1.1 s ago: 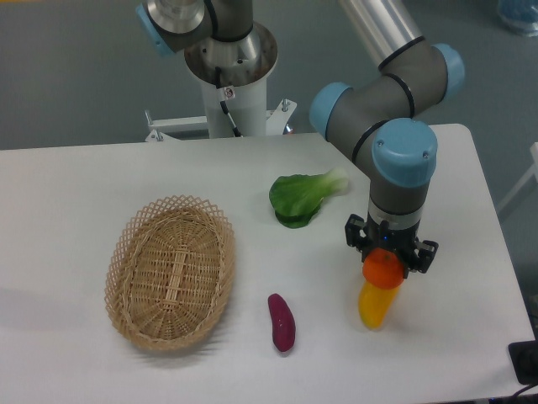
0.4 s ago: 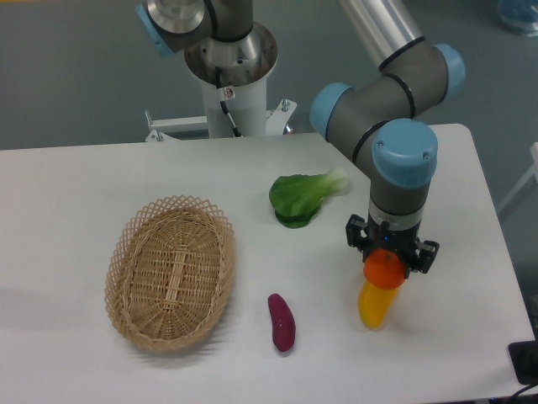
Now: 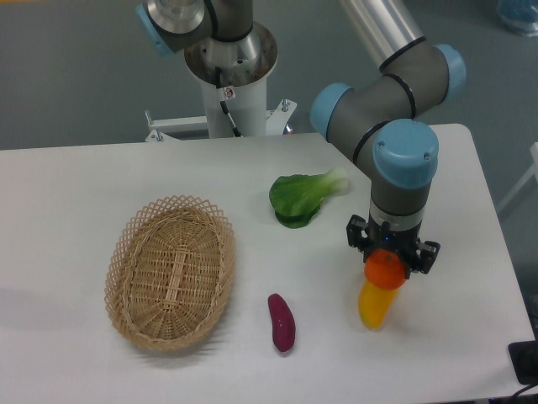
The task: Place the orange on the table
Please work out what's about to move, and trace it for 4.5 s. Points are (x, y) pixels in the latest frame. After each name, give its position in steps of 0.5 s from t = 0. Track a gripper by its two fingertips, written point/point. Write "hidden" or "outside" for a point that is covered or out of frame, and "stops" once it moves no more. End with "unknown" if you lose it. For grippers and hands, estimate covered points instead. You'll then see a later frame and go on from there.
round orange fruit: (385, 269) (382, 269) (364, 255) (350, 238) (346, 222) (343, 223) (342, 228) stops
gripper: (403, 272)/(371, 260) (402, 272)/(369, 260) (379, 254)/(349, 243) (364, 239)/(337, 224) (361, 227)/(337, 210) (361, 231)/(330, 209) (365, 235)/(330, 211) (386, 244)/(346, 222) (401, 247)/(358, 224) (409, 251)/(366, 226)

